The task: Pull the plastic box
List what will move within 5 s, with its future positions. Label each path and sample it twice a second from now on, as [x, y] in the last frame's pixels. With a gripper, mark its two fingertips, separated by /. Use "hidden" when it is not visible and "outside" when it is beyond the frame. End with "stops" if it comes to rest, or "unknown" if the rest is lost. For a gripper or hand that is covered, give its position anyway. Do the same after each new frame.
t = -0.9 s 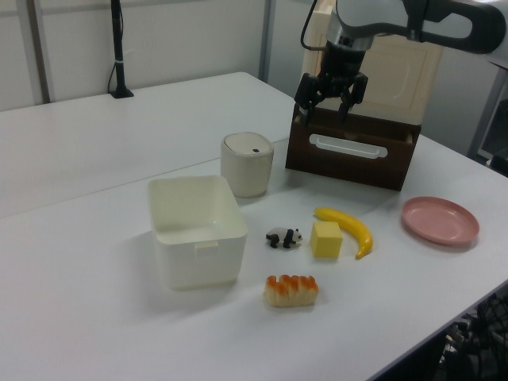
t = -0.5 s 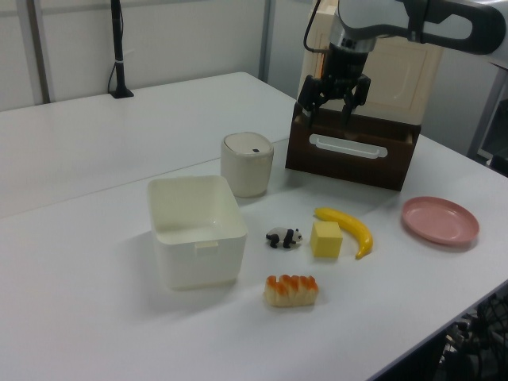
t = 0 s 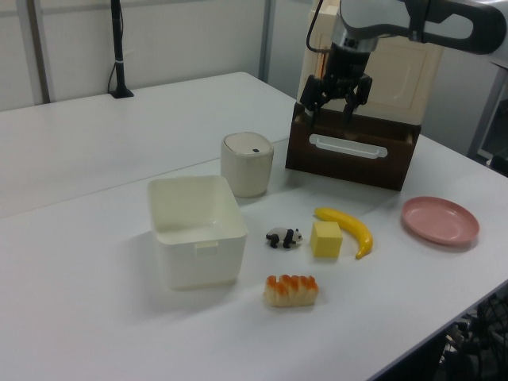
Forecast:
white plastic box: [198, 231] [198, 231] [198, 231] [198, 231] [198, 231] [198, 231] [198, 231] [199, 231] [206, 230] [224, 228] [239, 226]
gripper: [344, 122]/[311, 125] [344, 122]/[311, 125] [342, 123]/[309, 126] [325, 125]/[303, 137] [259, 147]/[256, 168] [224, 177]/[229, 202] [217, 194]/[225, 220] [217, 199]/[223, 224] [232, 198]/[239, 224] [256, 193]/[263, 220] [275, 190]/[282, 217]

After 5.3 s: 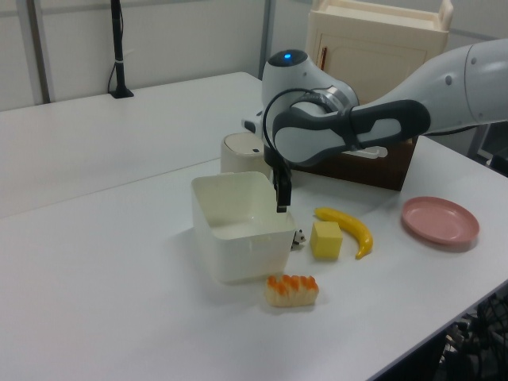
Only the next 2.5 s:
gripper: [278, 184]/[282, 211] [305, 161]/[287, 183] [349, 136]/[317, 149] [359, 134]/[325, 142] stops

